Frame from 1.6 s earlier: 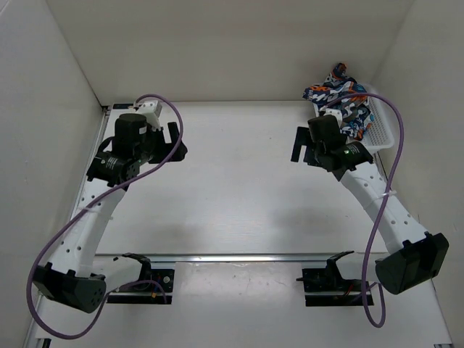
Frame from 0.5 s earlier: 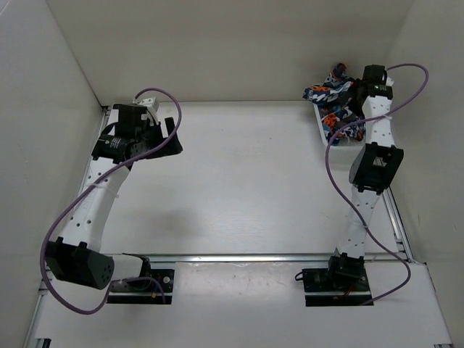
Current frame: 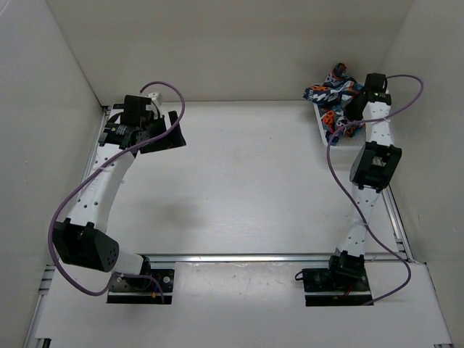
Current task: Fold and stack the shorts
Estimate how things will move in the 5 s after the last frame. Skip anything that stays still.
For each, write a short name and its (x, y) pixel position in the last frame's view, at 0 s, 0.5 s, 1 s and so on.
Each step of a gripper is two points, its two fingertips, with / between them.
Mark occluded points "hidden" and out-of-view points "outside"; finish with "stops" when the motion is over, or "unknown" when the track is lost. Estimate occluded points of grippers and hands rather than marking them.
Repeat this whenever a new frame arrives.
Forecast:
colorful patterned shorts: (339, 104) (286, 136) (234, 168) (206, 185) (204, 185) (203, 185) (209, 182) (225, 183) (241, 185) (248, 186) (246, 184)
robot's left gripper: (161, 147)/(184, 142) (146, 143)/(168, 134) (127, 139)/(150, 128) (188, 172)/(209, 167) (229, 174)/(248, 174) (230, 165)/(230, 165) (171, 114)/(171, 114) (155, 63)/(155, 63) (174, 106)/(196, 100) (177, 186)/(198, 179) (196, 196)/(196, 196)
robot's right gripper: (345, 115)/(345, 115) (284, 41)/(284, 41) (245, 136)/(266, 134) (255, 189)/(275, 189) (250, 217)/(269, 219) (234, 226)/(234, 226) (241, 172)/(241, 172) (251, 133)/(251, 133) (274, 155)/(296, 160) (291, 187)/(298, 189) (292, 202)/(313, 212)

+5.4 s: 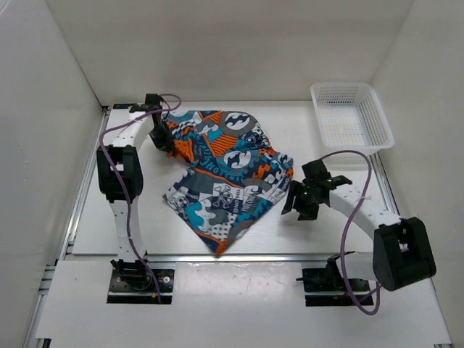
colorful patterned shorts: (226, 173) (216, 168) (213, 167) (213, 167) (213, 167) (213, 166) (212, 161) (205, 142) (213, 161) (214, 169) (214, 169)
robot's left gripper: (174, 152)/(174, 152) (147, 154)/(166, 146) (176, 237)/(195, 225) (192, 233)/(192, 233) (181, 228)/(195, 219) (186, 239)/(201, 230) (185, 209)/(185, 209) (153, 157)/(153, 157) (163, 204)/(167, 201) (156, 212)/(173, 198) (168, 248)/(183, 232)
robot's right gripper: (283, 213)/(297, 218) (276, 197)/(276, 197) (278, 180)/(285, 183) (280, 170)/(296, 177) (275, 176)/(280, 178) (278, 176)/(278, 176) (277, 171)/(277, 171) (272, 136)/(272, 136) (272, 167)/(282, 170) (273, 170)/(291, 175) (276, 180)/(296, 186)

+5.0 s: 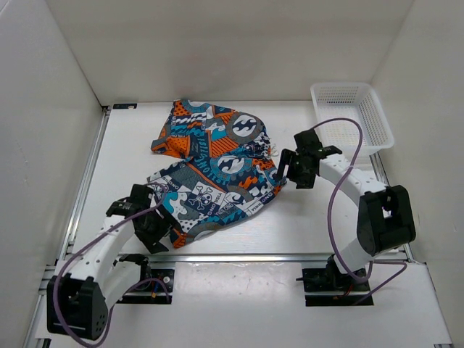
colorful patterned shorts: (214, 169) (214, 167) (212, 156) (207, 159) (205, 162) (205, 162) (205, 162) (205, 161) (207, 142) (207, 148) (194, 169)
robot's left gripper: (168, 248)/(183, 232) (175, 233)/(175, 233) (165, 188)/(165, 188) (139, 204)/(156, 188) (155, 236)/(165, 219) (156, 234)/(160, 224) (158, 223)/(158, 223) (158, 221)/(158, 221) (146, 171)/(146, 171) (97, 118)/(97, 118) (56, 127)/(56, 127)
robot's right gripper: (276, 180)/(296, 186) (272, 187)/(286, 192) (265, 192)/(265, 192) (254, 182)/(273, 192) (259, 180)/(278, 189) (269, 184)/(288, 194) (262, 187)/(276, 197) (261, 189)/(261, 189) (269, 163)/(269, 163) (289, 120)/(289, 120) (311, 129)/(311, 129)

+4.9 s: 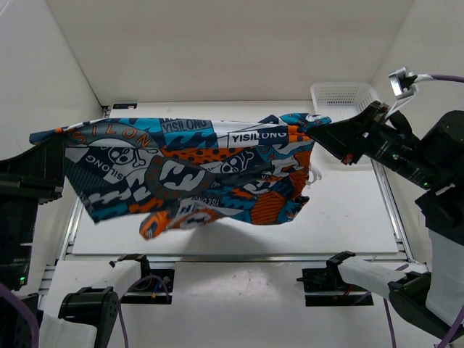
colorful patterned shorts: (192, 168) (205, 176) (216, 178) (215, 180) (228, 191) (236, 200) (239, 202) (236, 196) (227, 178) (225, 175) (225, 175)
robot's left gripper: (54, 128)/(54, 128) (118, 82)/(118, 82) (154, 119)/(154, 119) (149, 122)/(149, 122) (174, 183)/(174, 183) (196, 228)/(200, 226) (182, 216)/(205, 206) (192, 221)/(197, 218) (178, 173)/(193, 165) (153, 201)/(171, 188) (168, 197)/(168, 197)
robot's right gripper: (310, 127)/(310, 127) (280, 124)/(280, 124) (262, 130)/(262, 130) (263, 132)/(263, 132) (290, 156)/(290, 156) (298, 186)/(314, 190) (290, 181)/(312, 188) (289, 187)/(294, 189) (270, 181)/(287, 193) (280, 178)/(297, 189) (281, 190)/(286, 193)

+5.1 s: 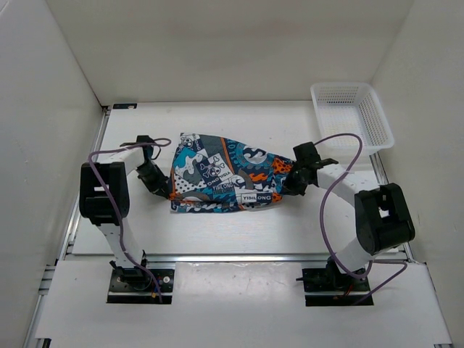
colorful patterned shorts: (225, 175) (225, 171) (231, 173) (231, 175) (231, 175) (228, 175) (243, 178) (242, 178) (233, 180) (224, 183) (221, 182)
robot's left gripper: (168, 197)/(168, 197) (169, 162)/(169, 162) (177, 202)/(180, 200) (169, 196)/(184, 187) (163, 186)/(177, 178) (164, 188)/(177, 181) (189, 202)/(201, 197) (190, 189)/(190, 189) (191, 189)/(191, 189) (190, 189)/(190, 189) (180, 188)/(180, 188)
robot's right gripper: (282, 192)/(282, 192) (282, 165)/(282, 165) (290, 166)/(294, 168) (285, 172)/(304, 182) (280, 172)/(296, 180) (283, 175)/(284, 175) (299, 165)/(300, 165) (288, 152)/(290, 152) (272, 152)/(273, 152) (213, 163)/(229, 156) (231, 164)/(245, 161)

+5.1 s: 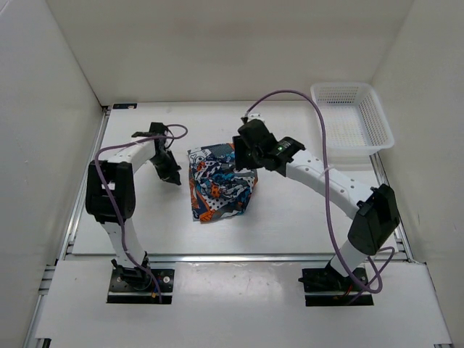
colorful patterned shorts: (220, 181) (220, 181) (220, 180) (220, 180) (224, 182) (226, 184) (222, 188) stops
robot's left gripper: (180, 184)/(181, 183) (198, 186)/(217, 180) (208, 186)/(210, 186) (209, 177)/(211, 177) (207, 173)/(209, 172) (200, 184)/(202, 183) (198, 187)/(200, 186) (190, 192)/(206, 187) (197, 176)/(204, 174) (201, 181)/(203, 180) (190, 168)/(209, 161)
robot's right gripper: (236, 164)/(251, 161) (236, 178)/(258, 175) (244, 191)/(264, 187) (239, 197)/(255, 192) (254, 193)/(254, 193) (258, 202)/(271, 202) (261, 173)/(263, 173) (246, 205)/(246, 205) (243, 193)/(248, 192) (236, 189)/(241, 188) (240, 177)/(255, 174)

